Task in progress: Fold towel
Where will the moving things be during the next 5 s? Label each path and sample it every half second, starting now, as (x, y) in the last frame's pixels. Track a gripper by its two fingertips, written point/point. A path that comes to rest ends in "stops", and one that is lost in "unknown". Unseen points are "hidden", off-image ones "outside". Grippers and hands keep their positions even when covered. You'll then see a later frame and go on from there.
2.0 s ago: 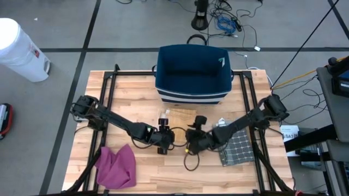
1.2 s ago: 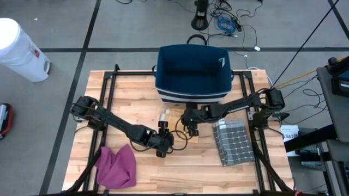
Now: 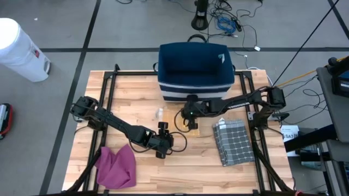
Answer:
yellow checkered towel: (181, 119) (181, 116) (176, 115) (176, 117) (177, 118) (177, 119) (177, 121) (177, 131) (177, 136) stops
robot's left gripper: (172, 135)/(172, 142) (173, 135)/(172, 142) (173, 135)/(172, 142) (173, 135)/(172, 142) (172, 135)/(172, 142) (172, 135)/(172, 142) (172, 132)/(171, 139) (173, 137)/(172, 143) (174, 149)/(171, 156) (179, 150)/(177, 156) (184, 148)/(183, 155)
robot's right gripper: (184, 113)/(184, 113) (183, 110)/(183, 110) (181, 104)/(181, 104) (180, 106)/(180, 103) (180, 125)/(180, 119) (188, 134)/(187, 128) (189, 131)/(189, 129) (189, 148)/(189, 147) (192, 151)/(192, 151) (190, 152)/(190, 152) (186, 152)/(186, 152)

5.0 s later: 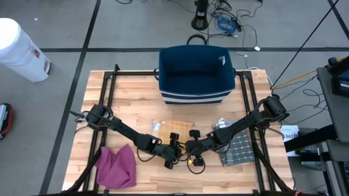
yellow checkered towel: (176, 138) (176, 138) (187, 134) (199, 131) (210, 124) (221, 114) (227, 113) (224, 123) (218, 127) (207, 131) (196, 136)
robot's left gripper: (184, 148)/(183, 155) (183, 144)/(182, 149) (186, 144)/(186, 145) (194, 135)/(194, 135) (202, 122)/(202, 122) (213, 115)/(213, 116) (222, 108)/(222, 108) (220, 120)/(220, 120) (216, 123)/(216, 123) (215, 117)/(215, 117) (194, 143)/(194, 143)
robot's right gripper: (186, 152)/(186, 152) (184, 151)/(184, 151) (188, 156)/(187, 154) (203, 174)/(201, 166) (217, 188)/(215, 180) (218, 188)/(217, 180) (219, 188)/(218, 181) (217, 190)/(217, 183) (215, 175)/(217, 168) (212, 167)/(214, 161) (215, 171)/(216, 165)

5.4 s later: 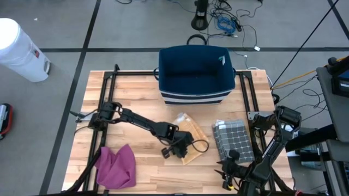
yellow checkered towel: (187, 139) (185, 142) (185, 140) (185, 140) (185, 139) (189, 131) (193, 130) stops
robot's left gripper: (185, 150)/(181, 152) (183, 154)/(176, 159) (182, 153)/(176, 158) (182, 153)/(176, 158) (182, 148)/(177, 153) (184, 148)/(178, 154) (183, 146)/(178, 152) (183, 148)/(178, 154) (186, 147)/(181, 153) (191, 146)/(185, 152) (193, 145)/(188, 150)
robot's right gripper: (215, 169)/(217, 163) (208, 161)/(208, 155) (203, 156)/(202, 151) (199, 152)/(199, 147) (201, 147)/(201, 146) (209, 129)/(209, 129) (213, 124)/(213, 123) (221, 127)/(224, 120) (221, 137)/(224, 132) (206, 157)/(208, 151) (201, 156)/(203, 149)

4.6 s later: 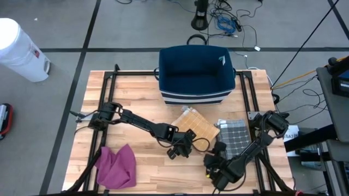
robot's left gripper: (191, 146)/(186, 151) (194, 144)/(188, 150) (194, 144)/(188, 149) (198, 142)/(193, 147) (202, 140)/(199, 147) (202, 136)/(200, 143) (200, 138)/(199, 140) stops
robot's right gripper: (205, 157)/(207, 151) (200, 154)/(202, 148) (200, 148)/(200, 147) (198, 145)/(198, 145) (199, 144)/(199, 144) (197, 141)/(197, 141) (196, 142)/(196, 142) (201, 154)/(203, 147) (202, 148)/(205, 137) (205, 144)/(207, 136) (210, 140)/(210, 139)

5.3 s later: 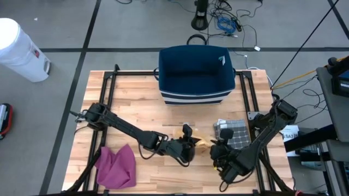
yellow checkered towel: (196, 138) (209, 148) (211, 145) (212, 141) (213, 136) (212, 130) (213, 126) (212, 128) (207, 143) (207, 149) (206, 149)
robot's left gripper: (201, 141)/(201, 141) (206, 151)/(206, 151) (210, 134)/(210, 135) (211, 130)/(211, 130) (213, 121)/(213, 121) (213, 110)/(213, 111) (213, 111)/(213, 111) (212, 115)/(212, 115) (206, 140)/(206, 140) (205, 149)/(205, 149) (201, 148)/(201, 148)
robot's right gripper: (211, 140)/(211, 140) (215, 143)/(215, 142) (227, 145)/(227, 145) (230, 148)/(230, 148) (229, 142)/(229, 142) (228, 156)/(229, 149) (230, 166)/(232, 159) (227, 172)/(229, 165) (226, 176)/(228, 169) (217, 177)/(220, 171) (205, 175)/(208, 169)

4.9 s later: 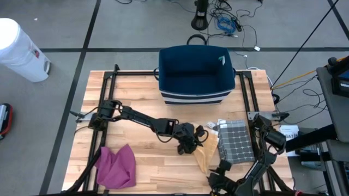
yellow checkered towel: (206, 149) (204, 146) (202, 143) (201, 143) (203, 144) (206, 145) (209, 147) (210, 151) stops
robot's left gripper: (202, 147)/(202, 147) (200, 150)/(200, 150) (200, 152)/(200, 152) (198, 160)/(198, 160) (200, 161)/(199, 161) (202, 162)/(202, 163) (207, 162)/(206, 163) (204, 167)/(199, 171) (203, 163)/(198, 168) (198, 156)/(194, 162) (197, 156)/(195, 159)
robot's right gripper: (207, 175)/(210, 169) (201, 170)/(204, 164) (205, 164)/(206, 163) (218, 151)/(219, 151) (215, 144)/(215, 144) (220, 151)/(220, 151) (231, 155)/(231, 155) (237, 164)/(236, 156) (226, 171)/(228, 163) (205, 168)/(208, 161) (208, 172)/(210, 165)

